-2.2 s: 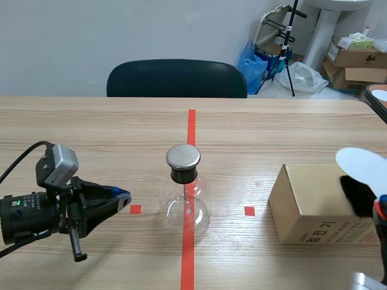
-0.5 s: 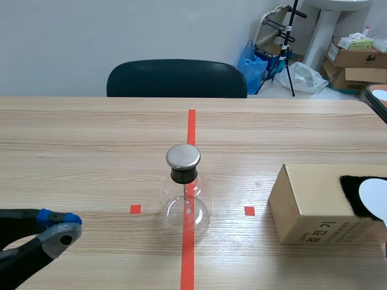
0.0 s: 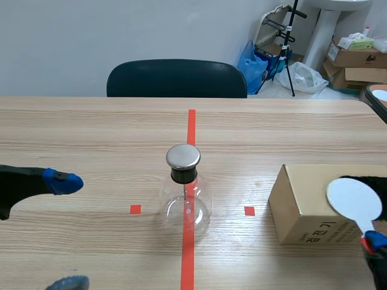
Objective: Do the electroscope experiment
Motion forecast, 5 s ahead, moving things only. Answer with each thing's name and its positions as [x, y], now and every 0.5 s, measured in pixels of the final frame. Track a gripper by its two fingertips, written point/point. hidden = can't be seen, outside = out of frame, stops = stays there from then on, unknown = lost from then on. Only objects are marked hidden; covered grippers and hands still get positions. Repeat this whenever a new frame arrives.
white round paddle with red handle: [357, 207] [384, 195] [369, 210] [373, 207] [377, 204] [380, 202] hidden [374, 210] [376, 208] [379, 204] [383, 200]
robot's left gripper: [80, 190]/[83, 271] [81, 198]/[73, 288] [81, 197]/[74, 286] [82, 199]/[75, 287] [82, 199]/[76, 287] [82, 199]/[76, 287] [82, 199]/[76, 286] [82, 197]/[76, 284] stops
robot's right gripper: [372, 245]/[373, 244] outside outside outside [385, 254]/[386, 254] outside outside outside outside [384, 258]/[384, 258] outside

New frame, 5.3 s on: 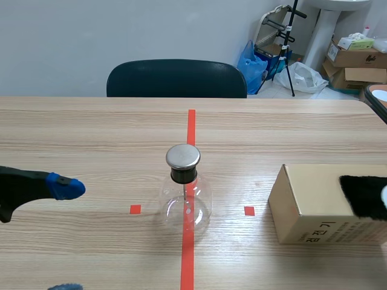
white round paddle with red handle: [385, 197] [383, 197] [381, 196] [378, 170] [349, 144] [314, 137] [290, 138] [272, 141] [261, 141] [256, 140] [254, 140]
robot's left gripper: [81, 196]/[76, 281] [81, 196]/[76, 281] [81, 196]/[76, 281] [81, 196]/[76, 281] [82, 197]/[77, 280] [88, 217]/[88, 217] [98, 209]/[98, 209] [134, 220]/[134, 220] [149, 209]/[149, 209] stops
robot's right gripper: outside outside outside outside [358, 167]/[359, 166] [312, 165]/[313, 165] [279, 164]/[280, 164] [260, 165]/[261, 164] [267, 149]/[267, 148] [255, 164]/[256, 163] [255, 165]/[255, 164]

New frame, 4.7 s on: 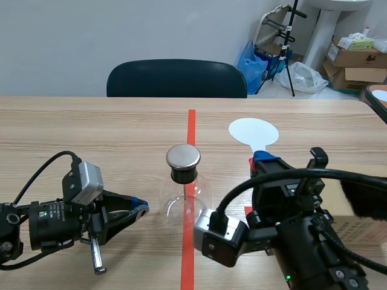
white round paddle with red handle: [254, 140] [254, 140] [254, 141] [255, 141] [255, 141] [255, 141] [257, 141] [250, 141] [230, 144] [186, 156] [179, 157]
robot's right gripper: [255, 164]/[256, 163] [255, 165]/[255, 164] [255, 166]/[255, 165] [255, 166]/[255, 165] [255, 166]/[255, 165] [255, 166]/[255, 165] [257, 166]/[257, 165] [257, 166]/[257, 165] [231, 169]/[231, 168] [194, 185]/[194, 184] [190, 185]/[191, 184]

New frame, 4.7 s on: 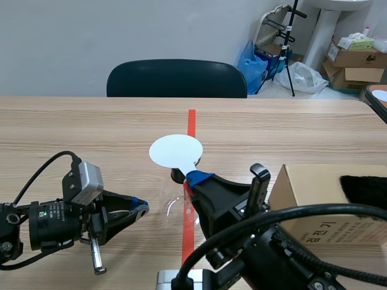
white round paddle with red handle: [178, 159] [180, 156] [184, 155] [242, 140] [275, 135] [246, 139] [222, 148] [198, 156] [190, 159] [225, 148] [265, 138]
robot's right gripper: [191, 187]/[191, 186] [192, 183]/[193, 182] [197, 183]/[197, 182] [249, 164]/[249, 163] [276, 159]/[276, 158] [250, 164]/[250, 163] [206, 183]/[206, 182] [202, 187]/[202, 186] [202, 187]/[202, 186] [210, 182]/[211, 181] [267, 161]/[267, 160]

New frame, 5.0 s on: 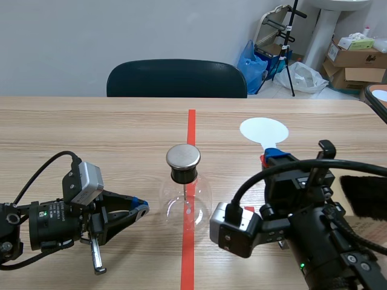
white round paddle with red handle: [265, 138] [293, 136] stops
robot's right gripper: [267, 161]/[267, 160] [293, 159]/[293, 158] stops

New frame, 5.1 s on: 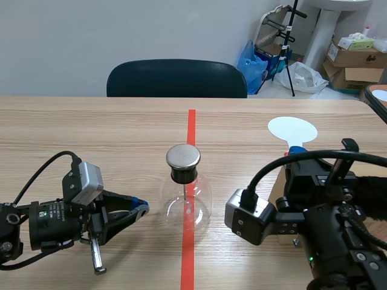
white round paddle with red handle: [293, 136] [236, 143] [197, 156] [189, 159] stops
robot's right gripper: [292, 159]/[293, 158] [242, 167]/[243, 166] [209, 182]/[209, 181] [202, 187]/[202, 186] stops

